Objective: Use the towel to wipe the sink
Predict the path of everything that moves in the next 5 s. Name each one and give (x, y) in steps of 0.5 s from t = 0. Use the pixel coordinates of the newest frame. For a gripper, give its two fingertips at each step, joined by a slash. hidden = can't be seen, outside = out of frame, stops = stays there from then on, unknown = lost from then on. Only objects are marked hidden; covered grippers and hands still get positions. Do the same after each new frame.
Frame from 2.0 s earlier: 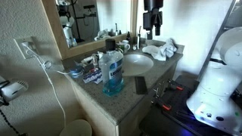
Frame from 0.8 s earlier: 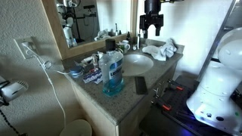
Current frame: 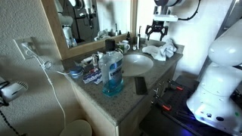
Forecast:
white towel: (161, 51) (161, 51) (160, 52) (163, 52) (166, 51) (170, 50) (167, 54) (164, 61) (158, 67) (151, 73) (152, 75)
black comb: (141, 85) (141, 85) (141, 85) (141, 85) (141, 85) (141, 85) (141, 85) (141, 85) (141, 87) (143, 89) (143, 90)
gripper: (160, 41)/(149, 40) (166, 46)/(156, 45) (169, 51)/(160, 49) (167, 53)/(162, 52) (170, 51)/(169, 51) (176, 44)/(174, 44) (170, 47)/(169, 47) (168, 56)/(167, 56) (155, 65)/(154, 64) (144, 74)/(143, 73) (149, 75)/(147, 75)

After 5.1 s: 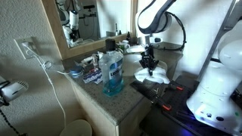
white towel: (152, 76) (159, 71) (156, 71) (153, 71) (151, 72) (150, 75) (155, 71) (157, 69) (154, 70) (152, 72) (151, 74)
gripper: (150, 75)/(149, 75) (161, 71)/(160, 70) (166, 67)/(165, 66) (153, 69)/(152, 69) (141, 75)/(140, 74) (146, 76)/(145, 76) (159, 70)/(158, 70) (168, 65)/(167, 65) (154, 66)/(154, 66) (145, 73)/(144, 72) (148, 77)/(147, 77)

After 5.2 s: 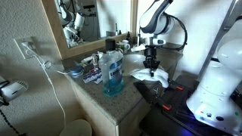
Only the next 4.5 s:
white towel: (151, 75) (157, 71) (160, 67) (160, 62) (160, 55) (163, 49) (165, 48) (165, 52) stops
gripper: (151, 77)/(150, 76) (161, 72)/(160, 71) (173, 66)/(172, 66) (163, 59)/(162, 58) (169, 47)/(168, 46) (176, 32)/(176, 32) (173, 33)/(172, 30) (167, 34)/(164, 29) (159, 26)/(153, 21) (156, 15)/(147, 11)

